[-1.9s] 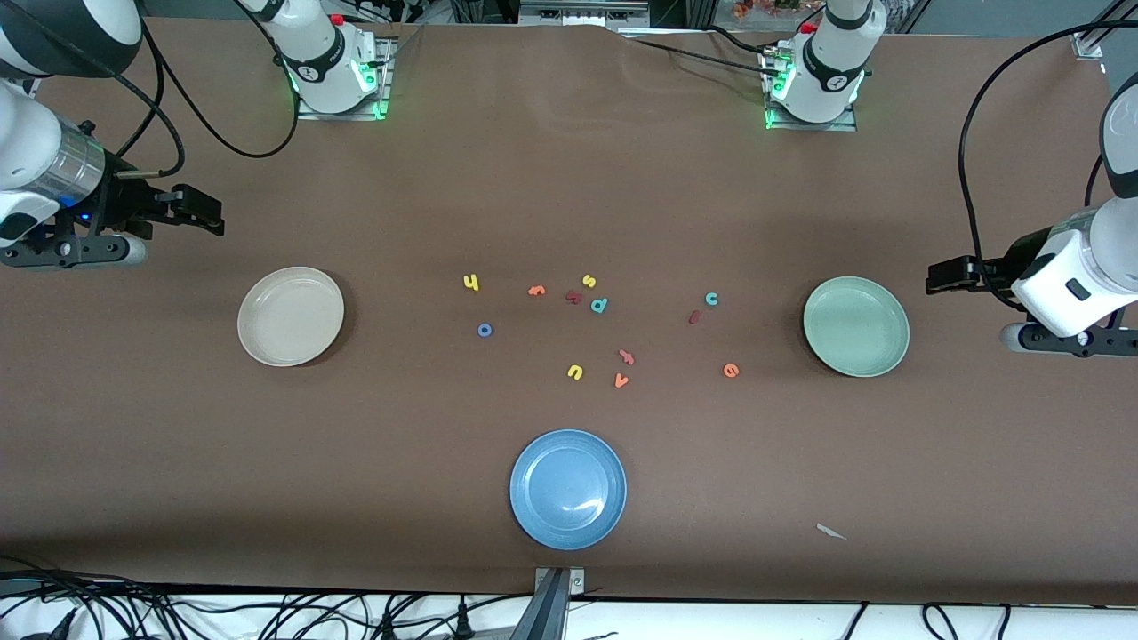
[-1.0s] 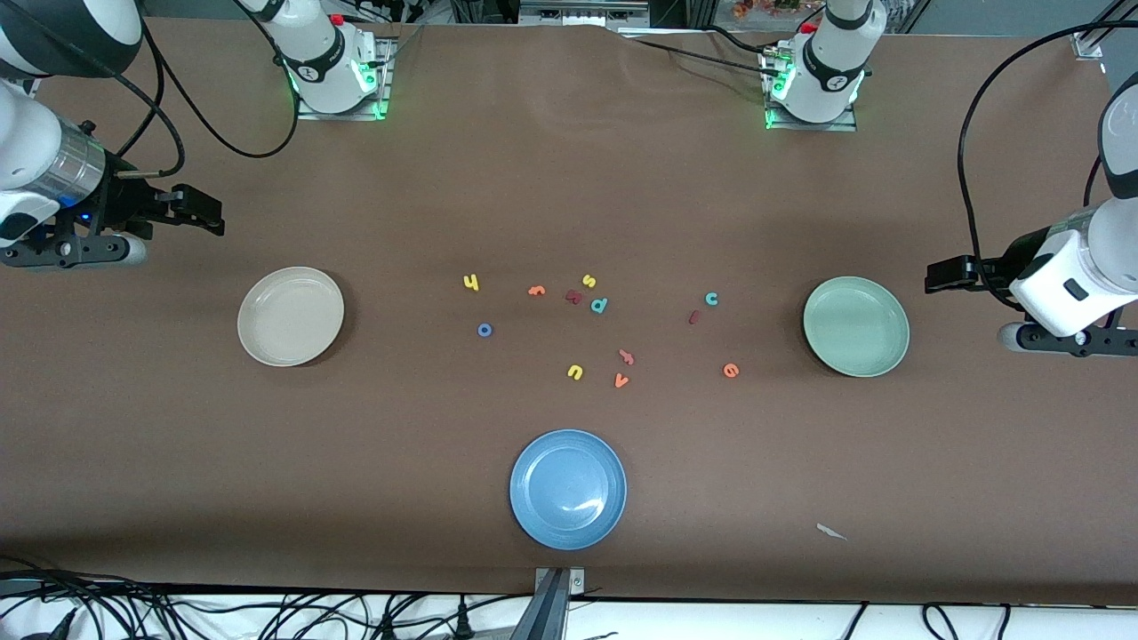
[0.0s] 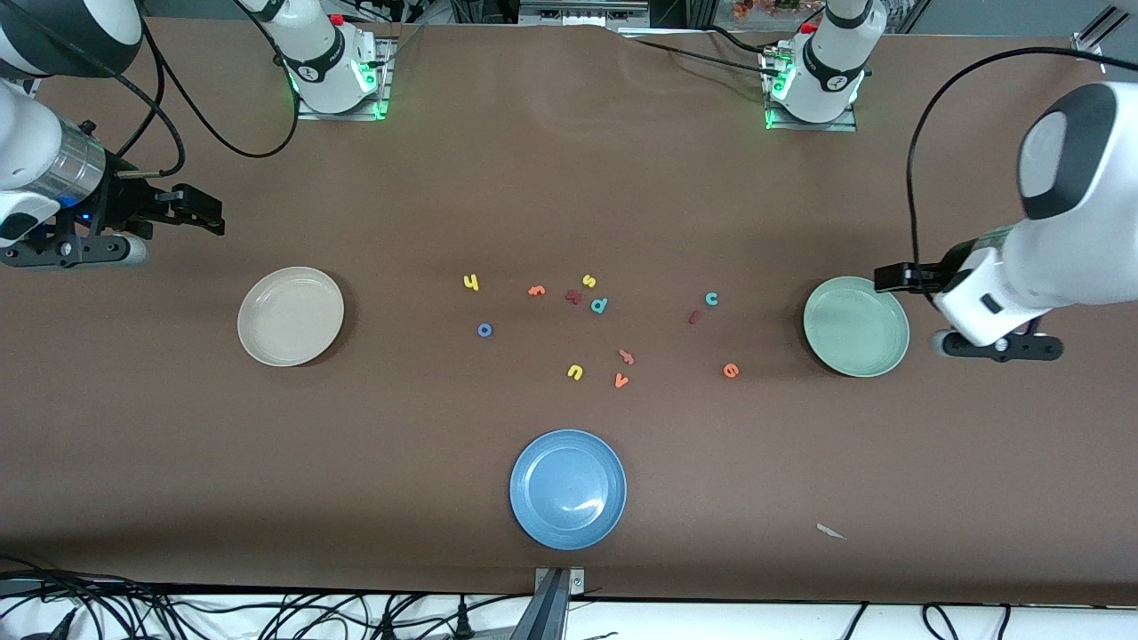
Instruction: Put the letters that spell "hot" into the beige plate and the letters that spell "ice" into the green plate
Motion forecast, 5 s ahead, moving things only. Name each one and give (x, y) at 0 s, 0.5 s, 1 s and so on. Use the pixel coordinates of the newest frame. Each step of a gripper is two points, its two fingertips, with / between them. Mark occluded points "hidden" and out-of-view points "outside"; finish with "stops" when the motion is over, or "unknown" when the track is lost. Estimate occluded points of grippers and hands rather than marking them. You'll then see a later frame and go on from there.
robot's left gripper: (879, 284)/(943, 287) (799, 294)/(856, 293) (754, 301)/(804, 295) (726, 308)/(771, 297) (709, 320)/(751, 306) (703, 313)/(741, 298) (699, 302)/(738, 288) (702, 300)/(734, 288) (703, 301)/(730, 291) (707, 301)/(724, 294) (709, 300)/(721, 296)

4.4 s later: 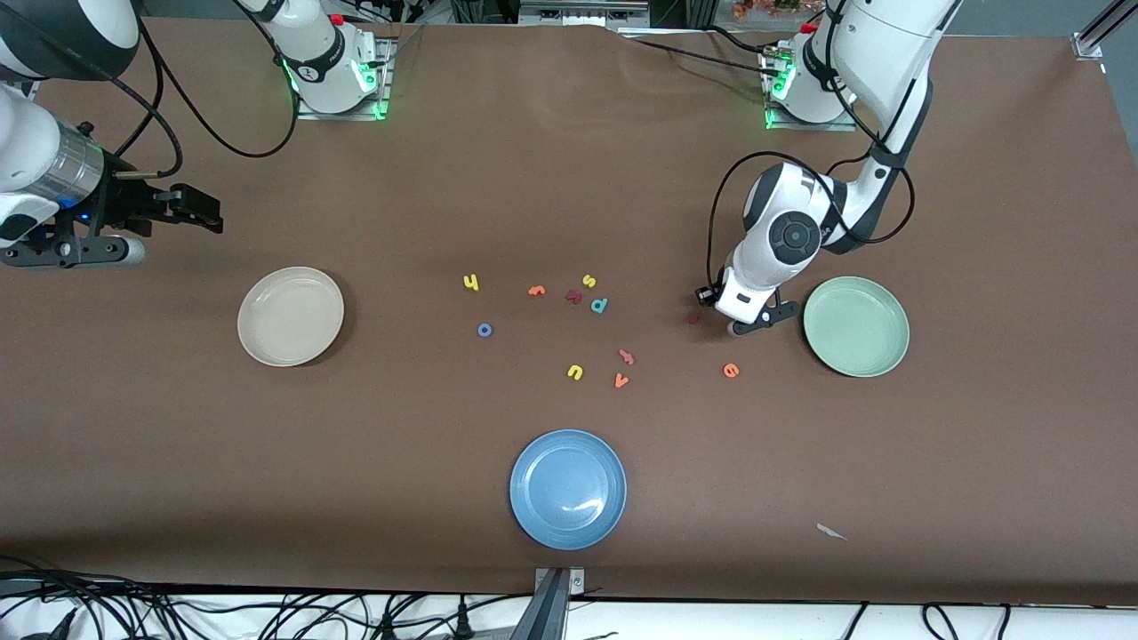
robot's left gripper: (706, 301)/(725, 294) (709, 300)/(721, 296) (711, 296)/(722, 292) (775, 296)/(789, 292) (837, 308)/(850, 307) (821, 310)/(848, 309) (775, 307)/(822, 297) (688, 318)/(730, 301) (676, 325)/(713, 311) (679, 318)/(703, 310) (681, 319)/(704, 311)
robot's right gripper: (154, 231)/(219, 227) (154, 231)/(219, 227) (154, 231)/(219, 227) (153, 231)/(219, 227) (153, 231)/(218, 227) (155, 232)/(220, 228) (165, 236)/(230, 232) (186, 240)/(250, 236) (264, 267)/(324, 268) (350, 280)/(404, 281) (398, 273)/(447, 269)

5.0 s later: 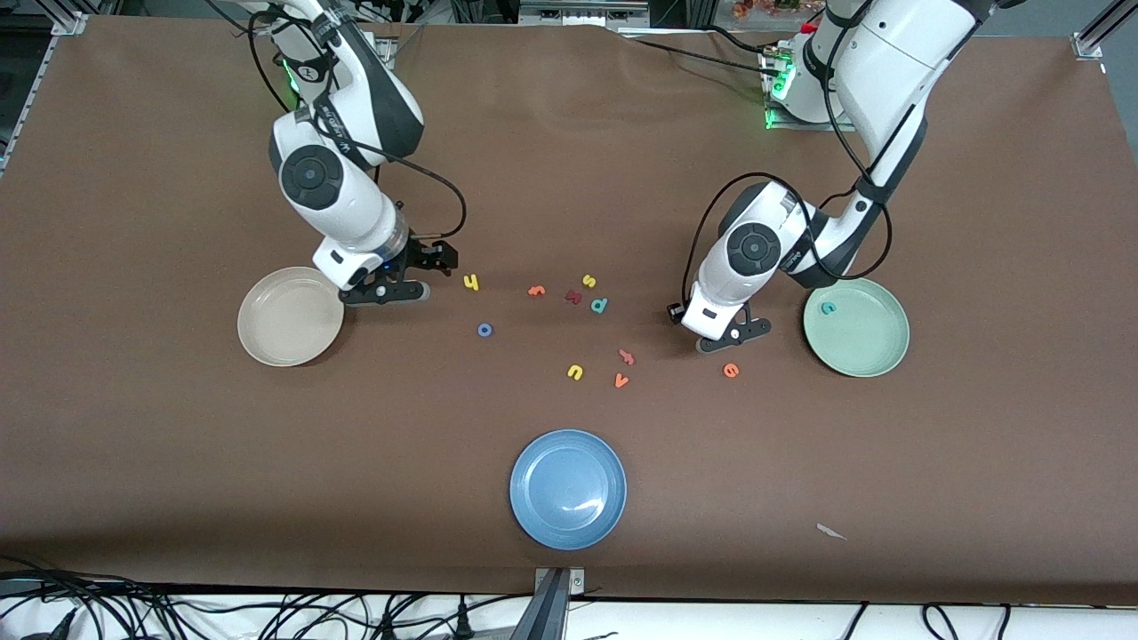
yellow letter h: (471, 283) (471, 283) (471, 283) (471, 283) (471, 283) hidden hidden hidden hidden (304, 315) hidden
robot's left gripper: (681, 319)/(704, 311) (680, 320)/(702, 313) (681, 320)/(702, 314) (688, 319)/(694, 317) (702, 318)/(706, 316) (771, 313)/(777, 311) (854, 309)/(859, 309) (866, 313)/(883, 314) (810, 332)/(857, 324) (726, 360)/(765, 334) (723, 379)/(756, 349)
robot's right gripper: (395, 274)/(445, 271) (416, 281)/(463, 273) (435, 289)/(479, 278) (444, 289)/(486, 277) (448, 288)/(483, 279) (456, 287)/(479, 281) (460, 286)/(473, 282) (451, 288)/(463, 285) (325, 304)/(338, 298) (267, 308)/(282, 301) (262, 311)/(294, 297)

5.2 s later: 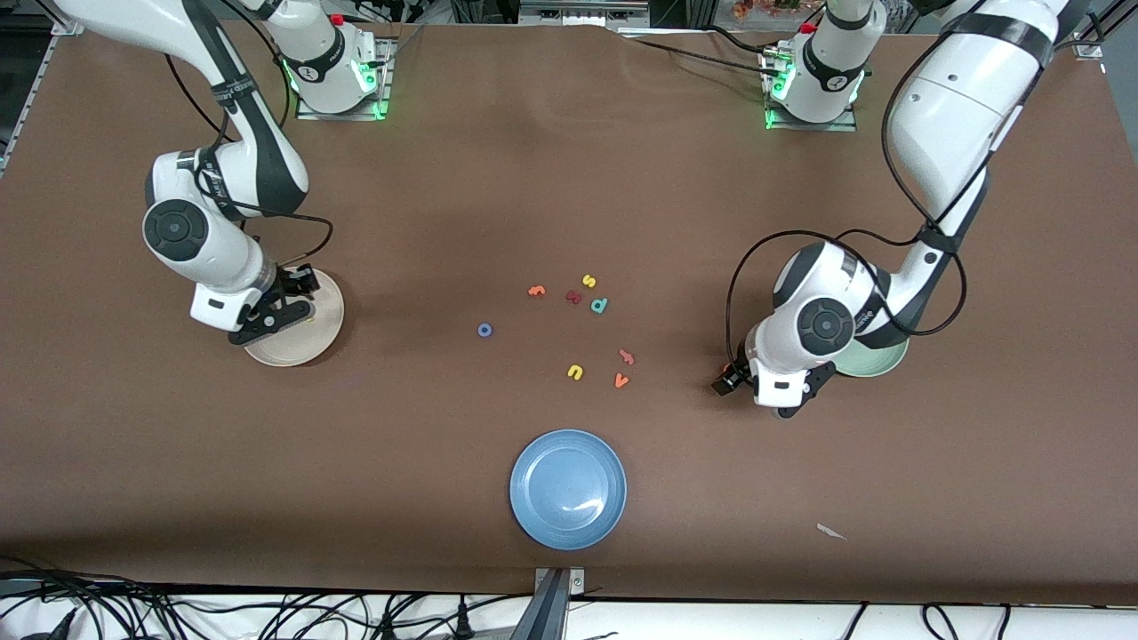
orange letter e: (731, 370) hidden hidden hidden hidden hidden hidden hidden (843, 329) stops
robot's left gripper: (719, 380)/(750, 350) (715, 384)/(743, 357) (716, 382)/(738, 362) (720, 380)/(730, 371) (745, 373)/(757, 365) (837, 330)/(852, 327) (838, 324)/(853, 323) (835, 327)/(878, 322) (870, 322)/(924, 314) (896, 324)/(954, 314) (907, 308)/(970, 300)
robot's right gripper: (278, 309)/(310, 296) (342, 311)/(374, 302) (379, 328)/(414, 322) (416, 328)/(454, 327) (428, 328)/(465, 333) (468, 316)/(503, 324) (467, 318)/(502, 326) (469, 322)/(500, 329) (473, 324)/(496, 329) (475, 328)/(488, 331) (414, 334)/(427, 334)

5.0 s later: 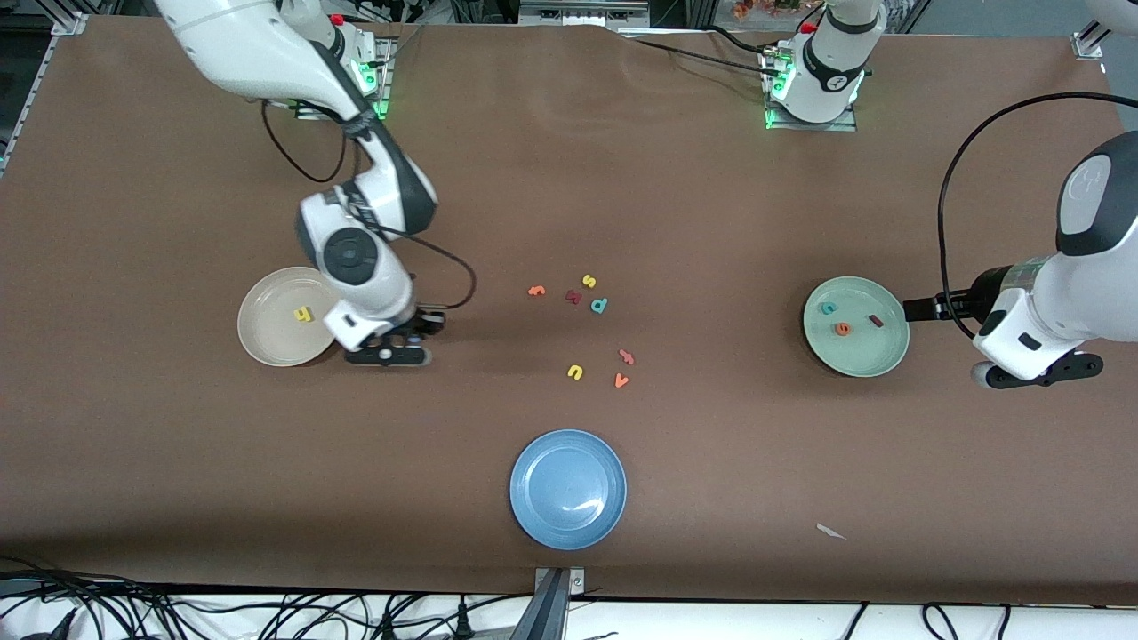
robot's left gripper: (908, 308)/(970, 299) (913, 310)/(975, 303) (936, 306)/(996, 298) (940, 307)/(1002, 300) (943, 310)/(1005, 303) (946, 310)/(1009, 304) (945, 310)/(1009, 304) (946, 309)/(1009, 303) (944, 307)/(1008, 301) (942, 303)/(1006, 298) (942, 293)/(1007, 288)
robot's right gripper: (407, 333)/(421, 334) (304, 298)/(323, 295) (288, 281)/(319, 276) (343, 280)/(374, 277) (414, 280)/(444, 281) (465, 277)/(494, 280) (497, 277)/(528, 283) (512, 281)/(541, 290) (513, 288)/(541, 297) (514, 288)/(538, 297) (522, 290)/(535, 295)

